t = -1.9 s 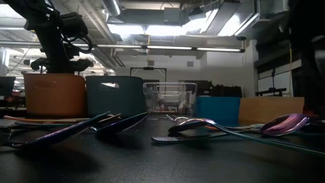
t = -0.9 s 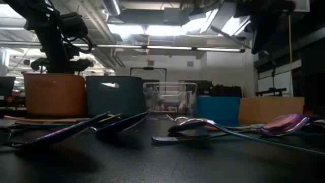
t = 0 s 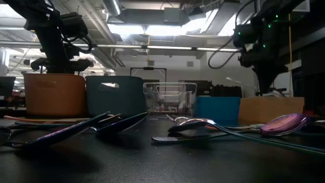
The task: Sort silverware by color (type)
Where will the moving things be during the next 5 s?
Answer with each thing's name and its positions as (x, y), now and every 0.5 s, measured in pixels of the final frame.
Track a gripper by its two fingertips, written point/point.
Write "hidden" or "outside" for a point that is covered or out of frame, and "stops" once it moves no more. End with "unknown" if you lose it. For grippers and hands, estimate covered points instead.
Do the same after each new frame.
white plastic utensil: (256, 88) (259, 98) hidden hidden hidden hidden hidden hidden hidden hidden hidden
robot's left gripper: (69, 85)/(72, 86) (74, 82)/(78, 82) (90, 64)/(93, 63) (111, 41)/(112, 39) (112, 36)/(113, 33) (118, 24)/(119, 20) (137, 14)/(139, 9) (134, 28)/(136, 26) (112, 59)/(114, 59) (102, 89)/(104, 90) (98, 114)/(100, 115)
robot's right gripper: (262, 96)/(262, 96) (267, 105)/(267, 105) (266, 105)/(268, 105) (265, 105)/(268, 105) (265, 105)/(268, 105) (265, 104)/(267, 104) (261, 87)/(263, 88) (245, 56)/(245, 59) (237, 35)/(235, 40) (240, 47)/(237, 52) (238, 49)/(236, 53)

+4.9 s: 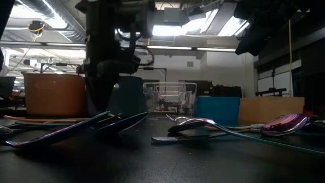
wooden-handled spoon: (83, 120) (84, 120) (86, 119) (89, 114) (106, 78) (110, 50) (104, 39) (81, 51) hidden hidden hidden
robot's left gripper: (99, 111)/(101, 112) (98, 120)/(100, 121) (99, 120)/(100, 120) (101, 114)/(101, 114) (115, 82)/(115, 82) (121, 44)/(121, 44) (114, 34)/(114, 34) (82, 54)/(82, 54) (74, 86)/(74, 86) (66, 98)/(66, 98) (69, 96)/(70, 96)

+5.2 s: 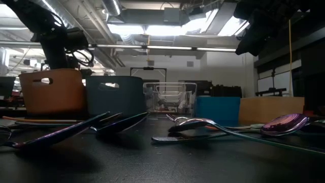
robot's left gripper: (69, 96)/(72, 96) (74, 94)/(78, 94) (83, 77)/(86, 76) (103, 46)/(105, 43) (119, 19)/(119, 15) (127, 6)/outside outside (104, 79)/(99, 75) (93, 96)/(87, 95) (89, 120)/(82, 121) (88, 132)/(82, 133)

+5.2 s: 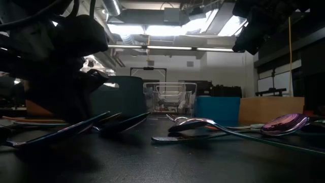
iridescent metal spoon: (97, 126) (99, 126) (117, 69) (133, 26) (133, 35) (128, 54) (126, 72) hidden hidden hidden hidden
robot's left gripper: (88, 132)/(85, 132) (91, 130)/(90, 131) (124, 70)/(124, 69) (150, 10)/(151, 9) (146, 30)/(147, 30) (133, 55)/(133, 54) (131, 71)/(132, 71) (128, 92)/(129, 92) (128, 95)/(128, 95) stops

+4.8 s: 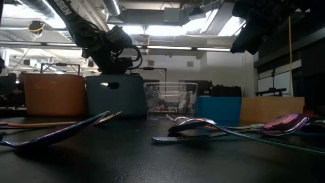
robot's left gripper: (127, 95)/(129, 95) (127, 95)/(129, 95) (128, 94)/(130, 95) (131, 78)/(133, 78) (139, 36)/(140, 34) (139, 20)/(140, 17) (138, 16)/(138, 13) stops
robot's right gripper: (232, 48)/(231, 52) (232, 48)/(231, 52) (232, 48)/(231, 52) (233, 48)/(231, 52) (236, 41)/(233, 46) outside/(264, 9) outside/(321, 30) outside outside outside outside

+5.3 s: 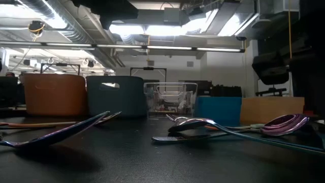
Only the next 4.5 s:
teal spoon: (315, 131) (317, 133) (319, 136) (318, 141) (316, 128) (307, 54) (246, 43) (226, 54) (218, 72) (215, 87)
robot's right gripper: outside outside/(307, 134) outside/(311, 148) outside (324, 136)/(324, 136) (307, 70)/(307, 70) (237, 41)/(237, 41) (204, 61)/(204, 61) (209, 74)/(209, 74) (212, 90)/(212, 90)

